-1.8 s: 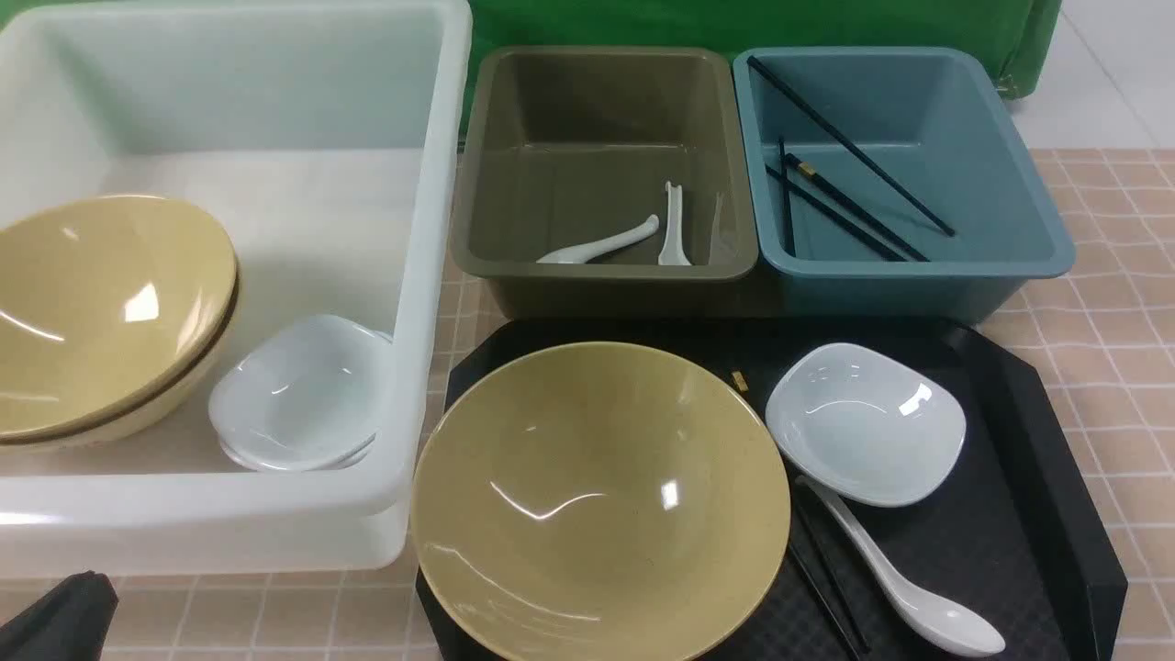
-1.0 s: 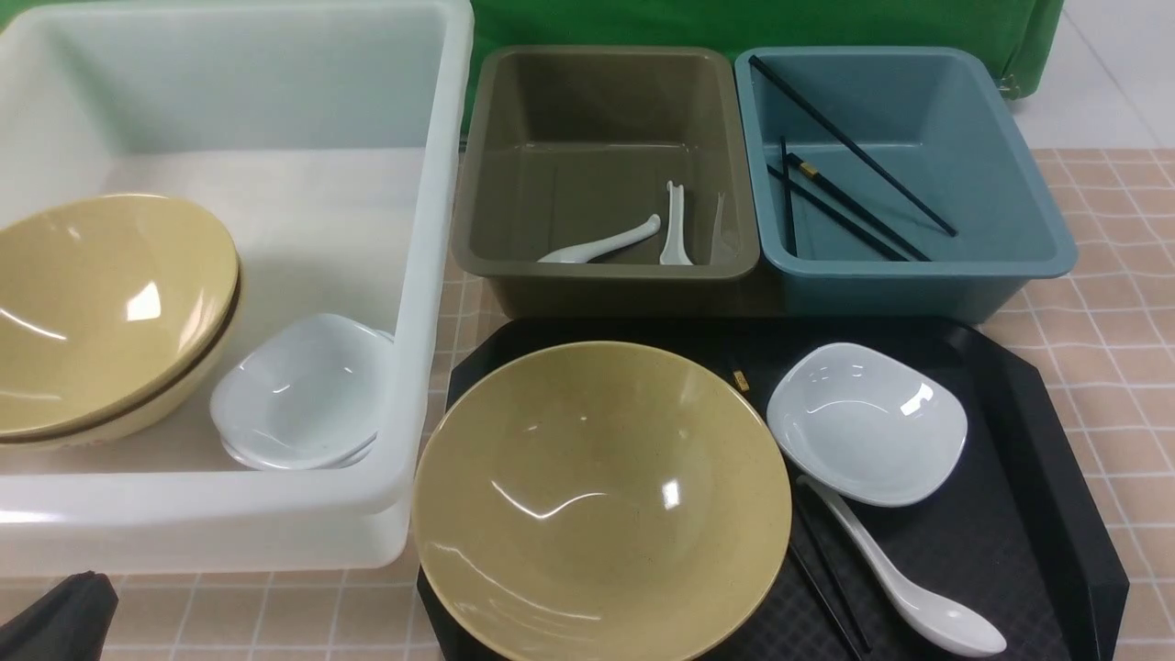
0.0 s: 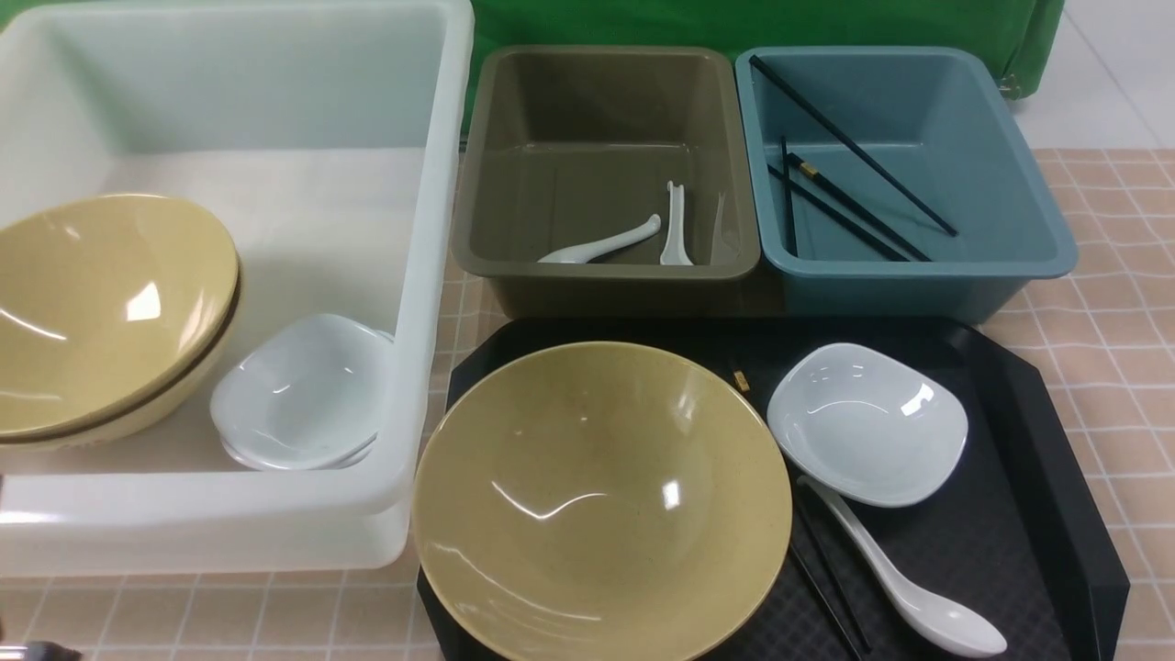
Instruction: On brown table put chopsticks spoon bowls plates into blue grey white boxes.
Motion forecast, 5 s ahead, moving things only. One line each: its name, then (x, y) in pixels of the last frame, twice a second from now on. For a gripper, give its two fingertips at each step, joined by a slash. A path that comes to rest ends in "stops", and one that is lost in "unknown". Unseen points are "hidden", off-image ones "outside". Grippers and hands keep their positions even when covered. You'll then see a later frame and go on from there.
large yellow bowl: (600, 501) (600, 501) (600, 501) (600, 501) (635, 505) (672, 510) (700, 513) (709, 514) (712, 513) (679, 487) (308, 222)
robot's left gripper: outside outside outside (262, 243)/(262, 243) (633, 392)/(633, 392) (733, 519)/(734, 519) (908, 520)/(908, 520) (687, 353)/(709, 370) (580, 397)/(636, 446) (597, 406)/(605, 412) (262, 42)/(266, 42)
robot's right gripper: outside outside outside outside (1071, 498)/(1077, 492) (1069, 489)/(1076, 483) (1068, 490)/(1077, 482) (1067, 483)/(1078, 475) stops

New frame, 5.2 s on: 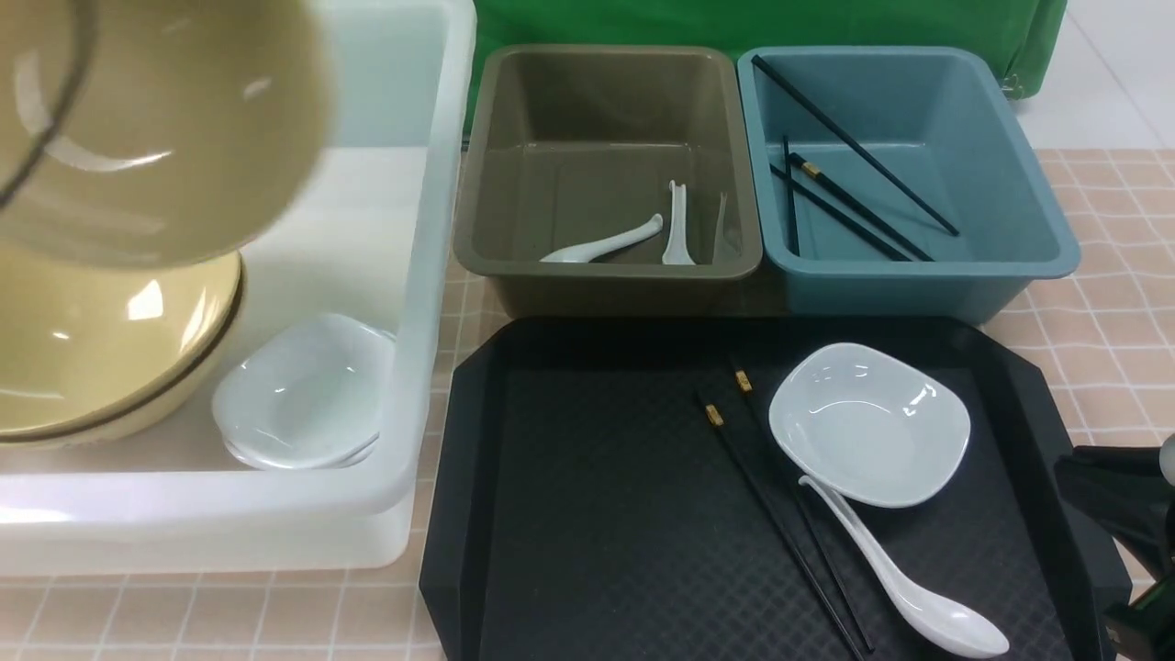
large yellow bowl: (132, 95) (44, 236) (72, 286) (77, 294) stops
small white dish: (867, 424) (867, 424) (867, 424) (867, 424) (867, 424) (867, 424) (859, 427) (827, 401) (714, 257) (292, 278) (308, 386)
white soup spoon: (907, 582) (907, 582) (907, 582) (907, 582) (907, 582) (907, 582) (906, 583) (910, 592) (934, 608) stops
black chopstick with gold band: (801, 505) (801, 505) (801, 505) (801, 505) (801, 505) (801, 505) (794, 507) (765, 516) stops
robot's left gripper: outside outside outside outside (50, 68)/(52, 67) (89, 337)/(92, 339) (179, 538)/(182, 539) (58, 433)/(61, 434) outside stops
robot's right gripper: (1065, 485)/(1081, 472) (1061, 485)/(1078, 472) (1060, 485)/(1078, 473) (1059, 485)/(1078, 472) (1014, 559)/(1039, 541) (897, 378)/(959, 343) (889, 423)/(947, 400) (891, 416)/(909, 409) (799, 116)/(810, 111) (347, 249)/(356, 240) (335, 318)/(369, 286)

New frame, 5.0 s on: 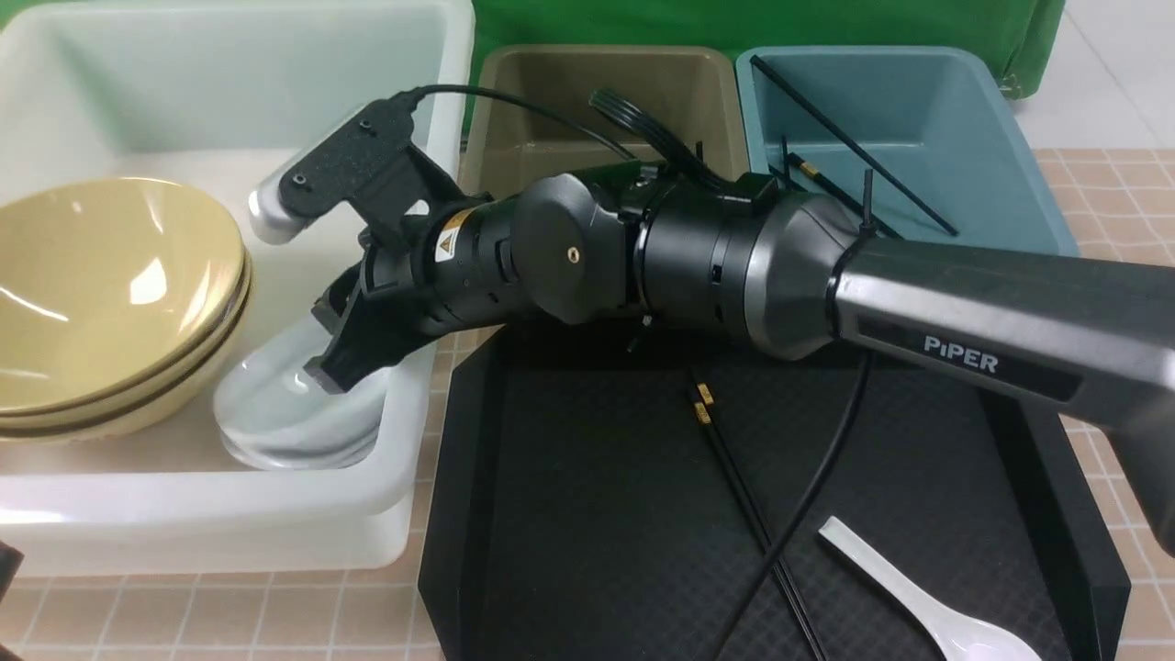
white soup spoon: (934, 608) (934, 608) (934, 608) (844, 380) (754, 152) (697, 151) (649, 206) (639, 217) stops
black chopstick with gold band: (760, 516) (760, 516) (760, 516) (760, 516) (760, 516) (760, 516) (760, 516) (756, 516) (759, 510) (807, 500) (816, 504)
black chopstick with gold band: (758, 531) (758, 531) (758, 531) (758, 531) (758, 531) (758, 531) (758, 531) (755, 531) (753, 513) (704, 539) (699, 540)
robot's left gripper: outside outside outside (10, 395)/(14, 395) (11, 395)/(14, 395) (27, 405)/(30, 406) (20, 401)/(23, 401) (7, 402)/(10, 402) stops
robot's right gripper: (335, 318)/(369, 286) (673, 109)/(734, 43) (950, 617)/(999, 567) (892, 628)/(914, 609) (721, 167)/(748, 152) (619, 94)/(670, 70) (748, 520)/(802, 488) (726, 527)/(772, 498) (758, 508)/(773, 497) (820, 234)/(826, 231) (804, 480)/(841, 458)

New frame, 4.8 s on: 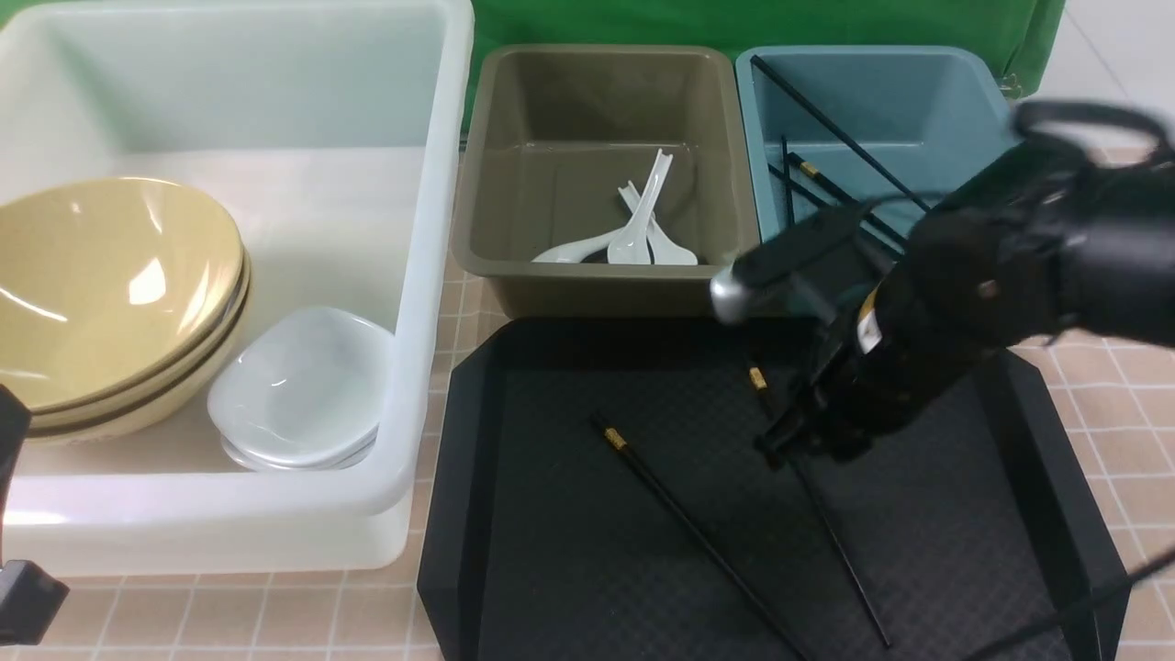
black chopstick with gold band: (819, 498) (812, 515) (829, 364) (855, 156) (846, 207) stops
black chopstick with gold band: (699, 540) (699, 541) (699, 542) (699, 542) (699, 542) (699, 542) (713, 524) (767, 333) (827, 159) (866, 204) (867, 204)
plain black chopstick: (854, 147) (854, 147) (854, 147) (866, 170) (884, 204) stops
robot's right gripper: (811, 438)/(842, 419) (798, 490)/(809, 483) (774, 370)/(782, 364) (847, 34)/(874, 27) (801, 344)/(843, 326) (688, 538)/(717, 506) (704, 534)/(709, 528) (782, 56)/(790, 50) (858, 45)/(903, 40) outside (1171, 475)/outside

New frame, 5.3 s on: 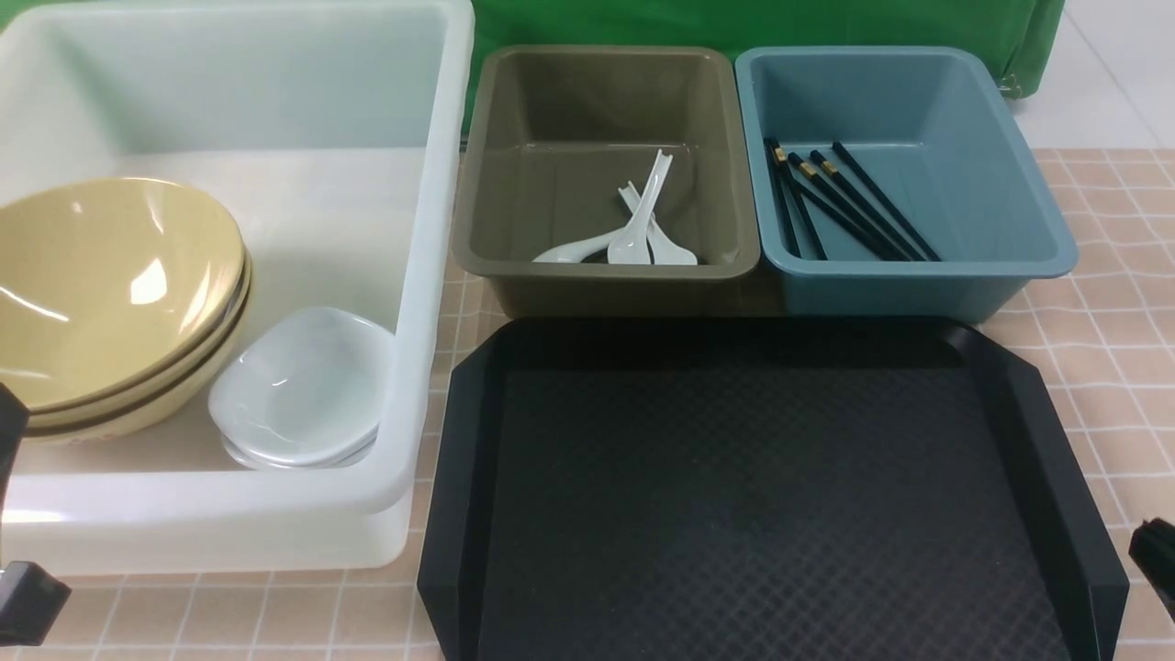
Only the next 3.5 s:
robot's left gripper: outside/(1, 398) (11, 405)/(14, 405) (18, 408)/(21, 408) (25, 412)/(28, 412) (56, 495)/(59, 496) (82, 586)/(84, 586) stops
robot's right gripper: (1143, 543)/(1149, 539) outside outside stops

